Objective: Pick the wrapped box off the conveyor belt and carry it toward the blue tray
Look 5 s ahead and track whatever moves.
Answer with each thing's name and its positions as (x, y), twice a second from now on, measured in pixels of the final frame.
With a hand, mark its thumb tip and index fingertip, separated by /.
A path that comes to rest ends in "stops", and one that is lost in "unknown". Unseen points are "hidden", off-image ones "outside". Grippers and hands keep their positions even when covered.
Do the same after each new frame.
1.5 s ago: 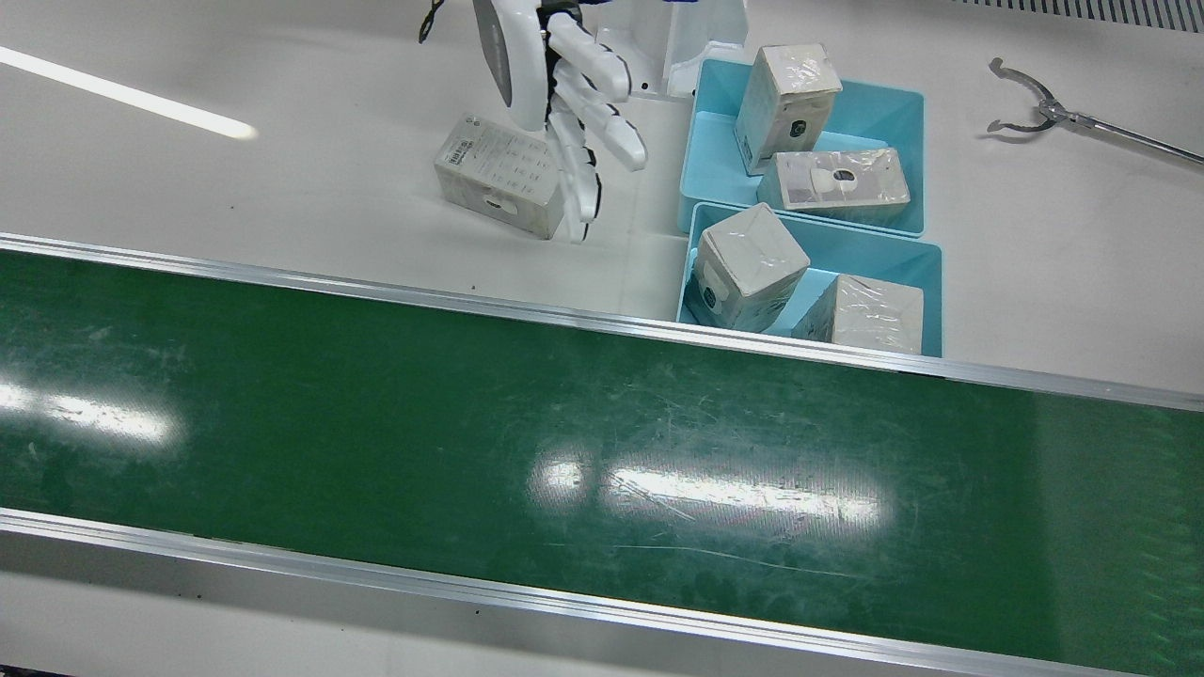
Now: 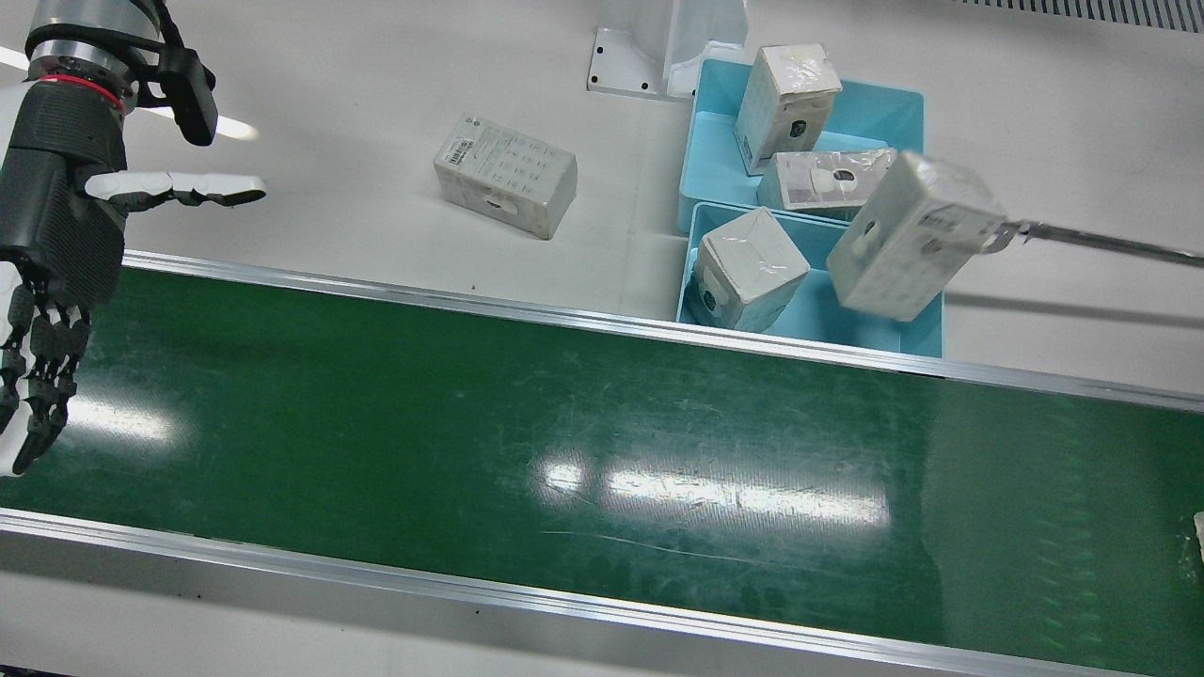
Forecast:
large wrapped white box: (1200, 538) (1191, 538) (1181, 538) (1170, 534) (1154, 523) (1132, 515) (1107, 508) (1083, 502) (1049, 495) (1013, 489) (974, 483)
small wrapped white box: (747, 273) (747, 273) (747, 273) (768, 266) (821, 250) hidden hidden hidden hidden hidden hidden
long metal grabber tool: (1067, 235) (1066, 238) (1065, 241) (1056, 240) (1034, 233) (1020, 201) (1008, 164) (996, 126) hidden hidden hidden
five-fingered robot hand: (263, 188)/(2, 457) (273, 185)/(24, 457) (282, 182)/(45, 457) (293, 182)/(65, 457) (304, 185)/(83, 455) (308, 186)/(92, 456) (310, 186)/(98, 457) (312, 186)/(104, 459) (327, 199)/(133, 467) (345, 215)/(167, 477) (360, 226)/(192, 484)

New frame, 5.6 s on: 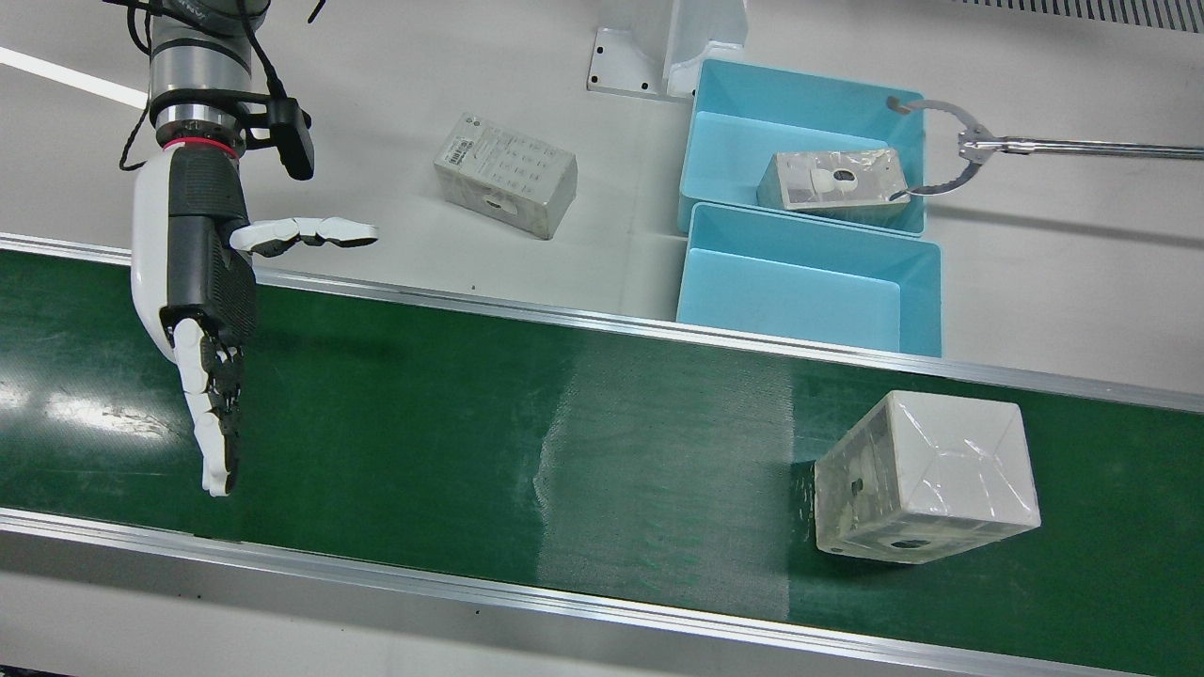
large wrapped white box: (924, 476) (884, 471) (844, 466) (802, 460) (761, 454) (721, 449) (681, 443) (640, 437) (596, 432) (552, 426) (511, 420)
long metal grabber tool: (1046, 147) (1016, 150) (1033, 161) (1061, 174) (1089, 187) (1096, 191) stops
five-fingered robot hand: (376, 233)/(214, 489) (411, 246)/(257, 494) (409, 249)/(249, 497) (397, 249)/(228, 499) (386, 250)/(207, 502) (388, 260)/(209, 511) (394, 272)/(217, 522) (403, 279)/(233, 529) (423, 290)/(261, 538) (442, 300)/(287, 545) (456, 306)/(307, 548)

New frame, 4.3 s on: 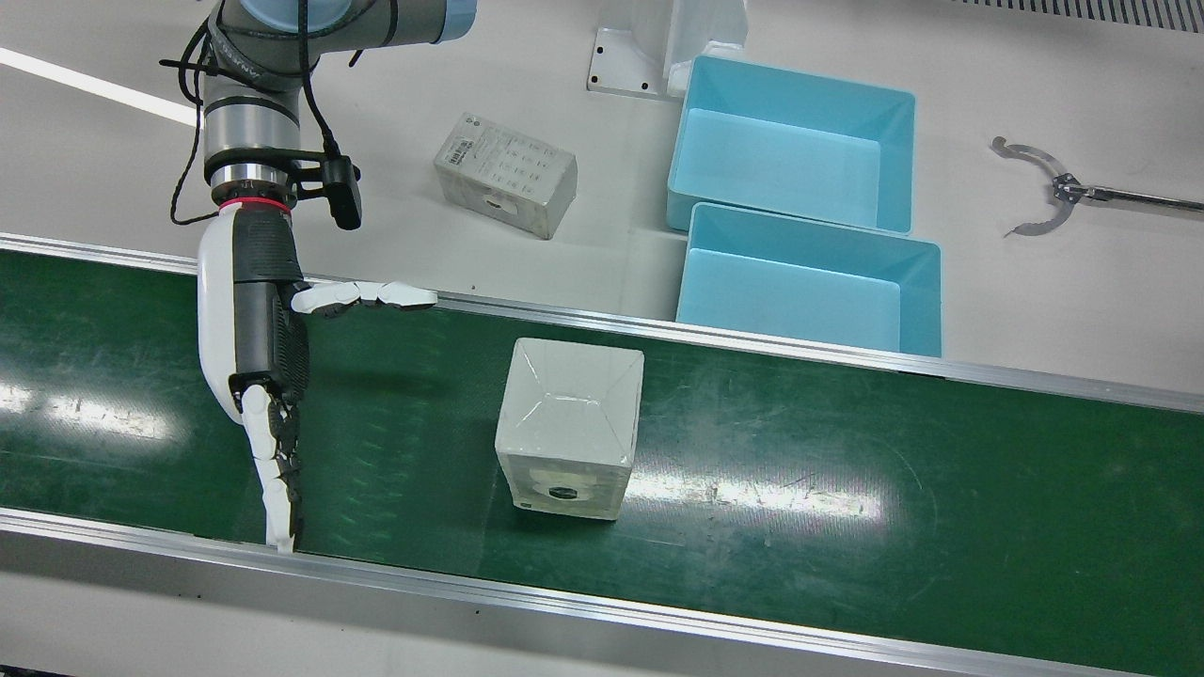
large wrapped white box: (568, 429) (527, 422) (487, 416) (447, 411) (408, 405) (403, 383) (429, 344) (491, 288) (559, 230) (655, 168) (751, 105)
five-fingered robot hand: (436, 297)/(278, 543) (451, 303)/(299, 547) (465, 310)/(319, 550) (470, 312)/(328, 551) (470, 310)/(329, 551) (464, 304)/(379, 483) (478, 274)/(447, 410) (525, 213)/(526, 355) (580, 152)/(607, 297) (668, 92)/(697, 233) (756, 32)/(786, 169)

